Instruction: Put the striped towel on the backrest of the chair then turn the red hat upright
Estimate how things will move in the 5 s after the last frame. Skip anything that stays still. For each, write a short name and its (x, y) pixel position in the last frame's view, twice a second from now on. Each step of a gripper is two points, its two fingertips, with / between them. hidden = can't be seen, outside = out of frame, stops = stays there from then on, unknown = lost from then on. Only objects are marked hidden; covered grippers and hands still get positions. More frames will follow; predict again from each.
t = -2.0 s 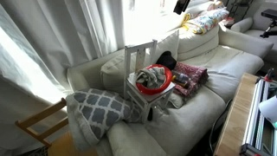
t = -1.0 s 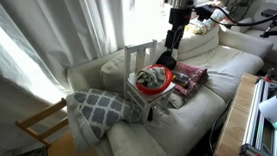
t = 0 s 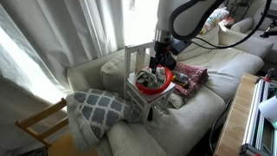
striped towel: (151, 78) (151, 78) (151, 78) (151, 78) (152, 78) (151, 78) (148, 76) (146, 68) (146, 51) (148, 34) (146, 29)
gripper: (162, 66)/(154, 73) (163, 69)/(154, 75) (157, 67)/(149, 73) (155, 69)/(147, 74) (153, 71)/(148, 75) (149, 73)/(149, 73) (145, 68)/(145, 68) (147, 55)/(147, 55) (149, 39)/(149, 39) (151, 22)/(151, 22) (150, 12)/(149, 13)

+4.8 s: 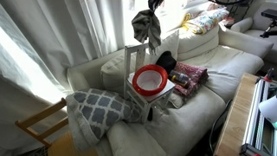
striped towel: (147, 29) (144, 29) (142, 37) (142, 45) (142, 50) stops
gripper: (151, 14)/(151, 15) (147, 15)/(147, 15) (143, 24)/(142, 24) (139, 37)/(139, 37) (139, 42)/(136, 44) (143, 37)/(134, 42) (153, 40)/(144, 44) (160, 52)/(153, 55) (175, 55)/(170, 58) (177, 65)/(172, 67) (173, 73)/(167, 73)

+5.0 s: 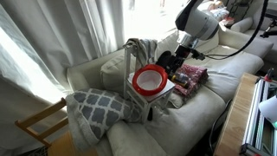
red hat: (150, 81) (150, 81) (152, 81) (154, 81) (156, 80) (158, 74) (160, 67) (160, 65) (157, 71) (155, 75) (154, 77)
gripper: (173, 73)/(167, 73) (170, 79)/(163, 77) (163, 82)/(159, 80) (160, 80)/(160, 79) (163, 74)/(163, 74) (168, 67)/(167, 67) (169, 64)/(168, 64) (165, 54)/(164, 55) (162, 62)/(162, 62) (157, 67)/(157, 67) (156, 72)/(156, 73)

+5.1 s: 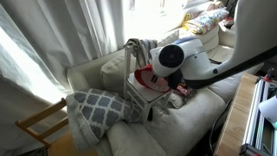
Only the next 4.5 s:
red hat: (154, 78) (153, 79) (153, 80) (153, 81) (156, 84) (158, 86) stops
gripper: (156, 74)/(156, 75) (154, 79)/(154, 80) (153, 84)/(153, 85) (152, 85)/(152, 86) (151, 84)/(147, 92) (152, 83)/(145, 94) (152, 75)/(146, 85) (163, 63)/(157, 71) (169, 54)/(165, 60) (178, 37)/(175, 41)

